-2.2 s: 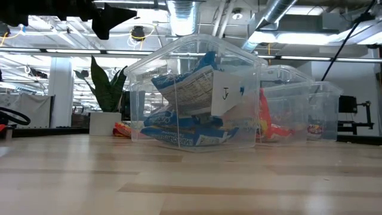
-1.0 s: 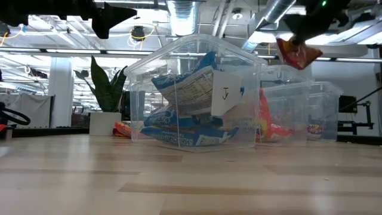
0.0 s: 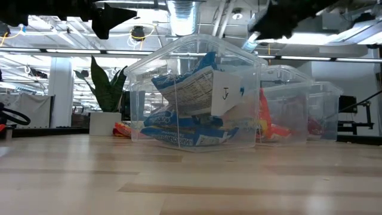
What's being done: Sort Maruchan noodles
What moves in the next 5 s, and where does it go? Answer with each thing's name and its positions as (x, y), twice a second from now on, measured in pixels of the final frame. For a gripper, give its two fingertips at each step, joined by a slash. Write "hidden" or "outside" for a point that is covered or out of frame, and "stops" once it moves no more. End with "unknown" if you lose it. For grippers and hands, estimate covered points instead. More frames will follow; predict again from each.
orange noodle packet: (1, 127) (1, 127) (1, 127) (1, 127) (1, 127) (1, 127) hidden (20, 77) (106, 13) (193, 29) (229, 39)
robot's left gripper: (135, 12)/outside (135, 12)/outside (125, 29)/(117, 7) outside outside outside outside outside outside (196, 21)/(196, 21) (227, 34)/(227, 34)
robot's right gripper: (252, 36)/(258, 43) outside/(240, 9) outside/(238, 7) outside/(237, 10) outside/(237, 12) outside/(236, 13) outside/(236, 13) outside/(236, 13) outside/(240, 4) outside outside

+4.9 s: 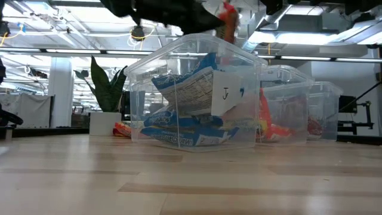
orange noodle packet: (226, 33) (245, 66) (249, 93) (252, 110) stops
orange noodle packet: (132, 130) (132, 130) (132, 130) (132, 130) (132, 130) (132, 130) (132, 130) (132, 130) (132, 130) (130, 131) (124, 114)
robot's left gripper: (221, 24)/(221, 24) (238, 50)/(239, 47) (217, 37)/(222, 22) (154, 37)/(162, 26) (129, 64)/(127, 63) (121, 82)/(106, 90) (129, 96)/(119, 108) (131, 94)/(122, 105) (134, 116)/(125, 126) (129, 126)/(122, 133) (119, 110)/(119, 110)
robot's right gripper: outside outside outside outside outside outside outside outside/(244, 1) outside/(243, 5) stops

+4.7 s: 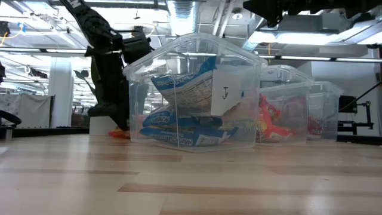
orange noodle packet: (129, 132) (121, 102) (139, 59) (190, 30) (210, 52) (229, 74) (245, 91) stops
robot's left gripper: (125, 127)/(124, 128) (117, 91)/(117, 91) (133, 39)/(133, 39) (186, 15)/(186, 15) (230, 31)/(230, 31) (191, 16)/(193, 16) (155, 32)/(157, 25) (141, 29)/(141, 17) (138, 9)/outside (139, 25)/(139, 14) (139, 26)/(142, 16)
robot's right gripper: outside/(244, 6) outside/(244, 6) outside/(243, 5) outside/(243, 2) outside outside outside outside/(242, 3) (212, 17)/(221, 29) (213, 15)/(221, 23) (251, 30)/(256, 34)

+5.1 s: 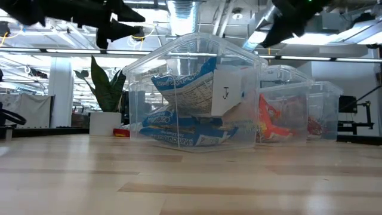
robot's left gripper: (139, 28)/(143, 19) (158, 75)/(158, 75) (178, 98)/(180, 98) (165, 100)/(172, 103) (151, 106)/(161, 110) (146, 117)/(157, 120) (149, 118)/(152, 119) (153, 108)/(153, 108) (163, 78)/(164, 78) (162, 96)/(170, 95) (170, 81)/(177, 81)
robot's right gripper: (259, 40)/(263, 43) (264, 51)/(265, 51) (261, 55)/(262, 56) (258, 64)/(258, 64) (255, 65)/(256, 66) (254, 64)/(255, 65) (253, 63)/(254, 63) (252, 59)/(253, 60) (252, 56)/(252, 57) (250, 65)/(251, 66) (244, 75)/(244, 75)

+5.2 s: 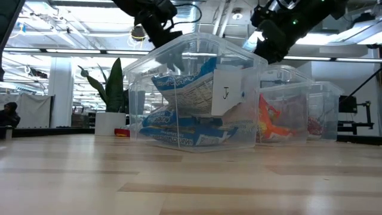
blue noodle packet: hidden hidden hidden hidden hidden (165, 87) (179, 62) (179, 73) (174, 95) stops
robot's left gripper: (174, 70)/(182, 70) (161, 100)/(170, 99) (157, 113)/(166, 112) (153, 125)/(161, 125) (155, 117)/(155, 117) (164, 76)/(164, 76) (184, 34)/(184, 34) (191, 8)/(191, 8) (184, 19)/(186, 16) (178, 64)/(187, 62) (159, 117)/(166, 121)
robot's right gripper: (242, 69)/(242, 69) (242, 68)/(242, 68) (242, 68)/(242, 69) (242, 68)/(243, 68) (242, 68)/(243, 68) (246, 46)/(246, 46) (270, 4)/(269, 5) (274, 3)/(273, 5) (274, 3)/(273, 4) (268, 10)/(268, 11) (260, 25)/(260, 26)

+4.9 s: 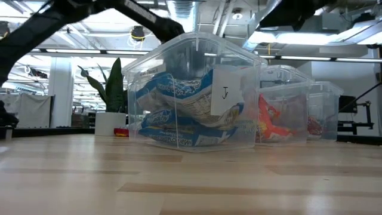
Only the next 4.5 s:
red noodle packet: (131, 131) (131, 131) (127, 131) (124, 131) hidden hidden hidden (230, 48) (250, 67) (270, 86)
robot's left gripper: (162, 111)/(170, 114) (143, 120)/(150, 126) (133, 123)/(138, 131) (136, 128)/(136, 128) (158, 111)/(158, 111) (179, 84)/(179, 84) (190, 47)/(190, 47) (226, 28)/(226, 28) (261, 41)/(261, 41) (270, 54)/(272, 53)
robot's right gripper: (261, 23)/(261, 24) (260, 25)/(260, 26) (260, 25)/(260, 26) (260, 25)/(260, 27) (260, 25)/(260, 27) (260, 25)/(260, 26) (262, 26)/(262, 27) (279, 6)/(279, 8) outside outside

